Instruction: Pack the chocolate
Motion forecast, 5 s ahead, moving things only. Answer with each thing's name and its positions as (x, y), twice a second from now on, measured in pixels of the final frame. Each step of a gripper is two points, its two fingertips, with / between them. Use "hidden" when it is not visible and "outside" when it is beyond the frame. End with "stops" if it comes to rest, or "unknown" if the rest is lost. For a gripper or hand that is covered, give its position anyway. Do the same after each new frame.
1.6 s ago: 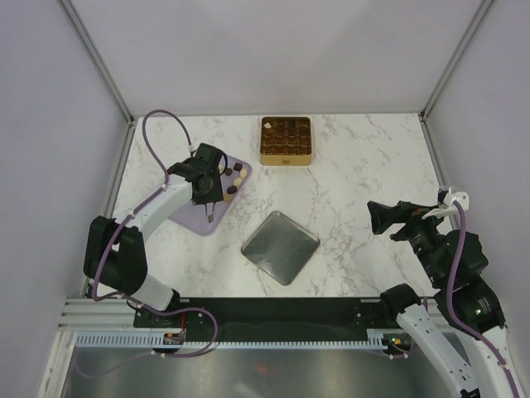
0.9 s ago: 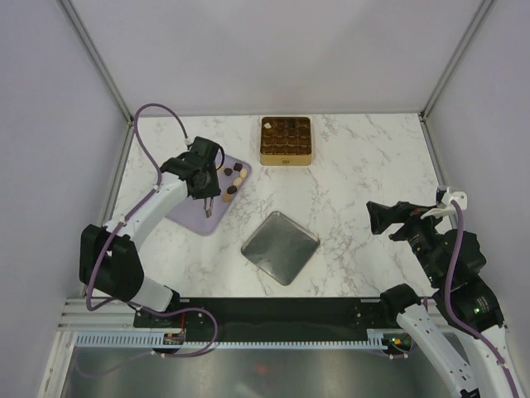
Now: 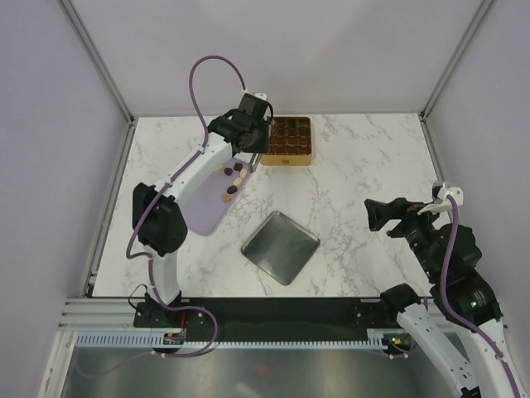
metal tongs: (262, 149) (263, 150) (263, 149) (257, 146) (244, 153) (214, 175) (212, 177) (214, 179) (215, 177) (232, 157) (263, 144)
robot's left gripper: (258, 149)/(266, 149) (262, 148)/(270, 148) (258, 147)/(266, 148) (256, 145)/(267, 146) (239, 150)/(251, 151) (208, 181)/(220, 180) (205, 185)/(217, 184) (210, 185)/(220, 184) (212, 185)/(219, 185) (227, 160)/(233, 159) (260, 147)/(266, 147)

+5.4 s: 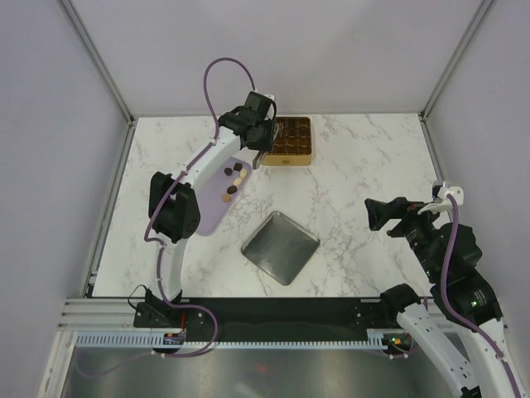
metal tongs: (268, 147) (269, 148) (268, 146) (244, 158) (222, 182) (223, 193) (224, 185) (227, 178) (249, 148) (272, 143) (279, 147)
robot's left gripper: (265, 149)/(272, 149) (266, 149)/(275, 150) (263, 146)/(274, 148) (237, 161)/(248, 162) (216, 188)/(228, 188) (216, 193)/(228, 192) (219, 186)/(228, 185) (220, 181)/(228, 180) (247, 149)/(255, 148) (271, 146)/(279, 146) (276, 150)/(285, 151)

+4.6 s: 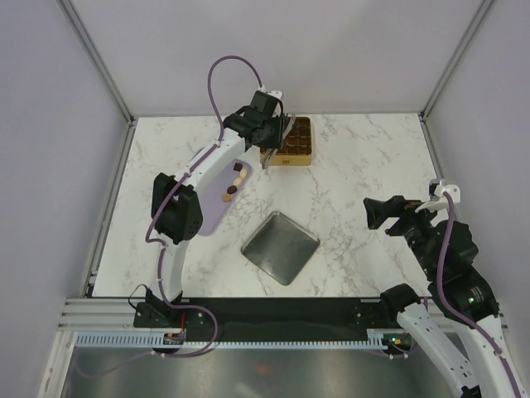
metal tongs: (278, 142) (280, 149) (280, 150) (273, 140) (235, 175) (215, 200) (215, 209) (216, 210) (216, 211) (217, 207) (216, 190)
robot's left gripper: (274, 144)/(282, 145) (276, 151)/(285, 153) (275, 151)/(286, 152) (267, 141)/(279, 142) (228, 174)/(240, 175) (208, 206)/(220, 206) (210, 213)/(221, 213) (209, 213)/(220, 212) (208, 212)/(220, 211) (211, 209)/(221, 209) (213, 194)/(222, 193)

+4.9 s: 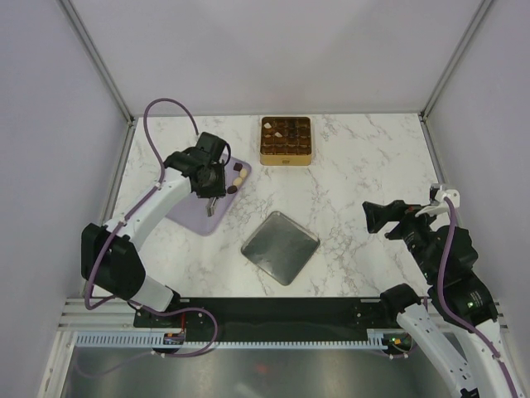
metal tongs: (218, 191) (204, 189) (196, 188) (198, 193) (200, 201) (211, 181) (253, 145) (288, 144) (292, 145) (292, 145) (285, 148)
robot's left gripper: (213, 196)/(221, 195) (199, 196)/(210, 195) (192, 200)/(204, 197) (193, 201)/(205, 199) (195, 205)/(204, 203) (200, 194)/(208, 193) (250, 146)/(257, 146) (285, 148)/(292, 149) stops

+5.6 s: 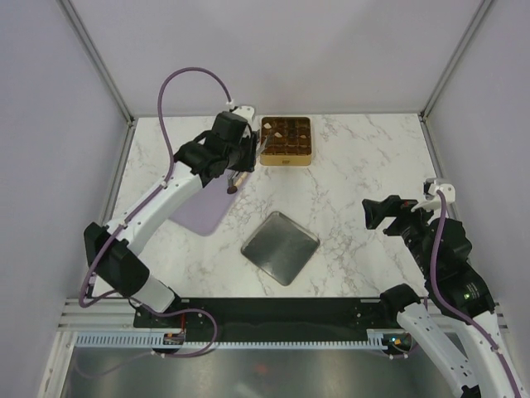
metal tongs: (250, 160) (220, 187) (222, 192) (224, 193) (223, 193) (226, 181) (242, 158) (256, 146) (257, 146) (252, 154) (241, 169)
dark oval chocolate: (232, 190) (232, 190) (232, 190) (232, 190) hidden hidden (248, 155) hidden hidden hidden hidden
robot's left gripper: (243, 159)/(255, 161) (213, 194)/(225, 194) (213, 197)/(225, 198) (217, 199)/(228, 200) (217, 203)/(226, 203) (217, 191)/(226, 192) (242, 157)/(249, 157) (254, 151)/(261, 151) (253, 151)/(262, 152) (253, 151)/(263, 152) (244, 154)/(255, 155)

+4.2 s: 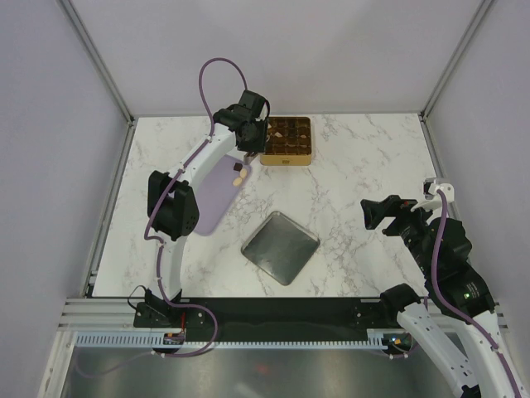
metal tongs: (258, 146) (247, 161) (236, 177) (230, 185) (230, 186) (229, 188) (227, 190) (227, 181) (244, 163) (266, 152) (269, 153)
white oval chocolate: (238, 182) hidden hidden hidden hidden hidden hidden hidden (272, 135) (279, 137) (282, 140)
robot's left gripper: (253, 151)/(263, 152) (252, 149)/(262, 150) (233, 171)/(244, 172) (223, 192)/(235, 193) (222, 191)/(233, 192) (221, 193)/(231, 193) (220, 194)/(229, 194) (220, 189)/(229, 189) (235, 163)/(244, 163) (262, 153)/(270, 153) (265, 154)/(273, 155)

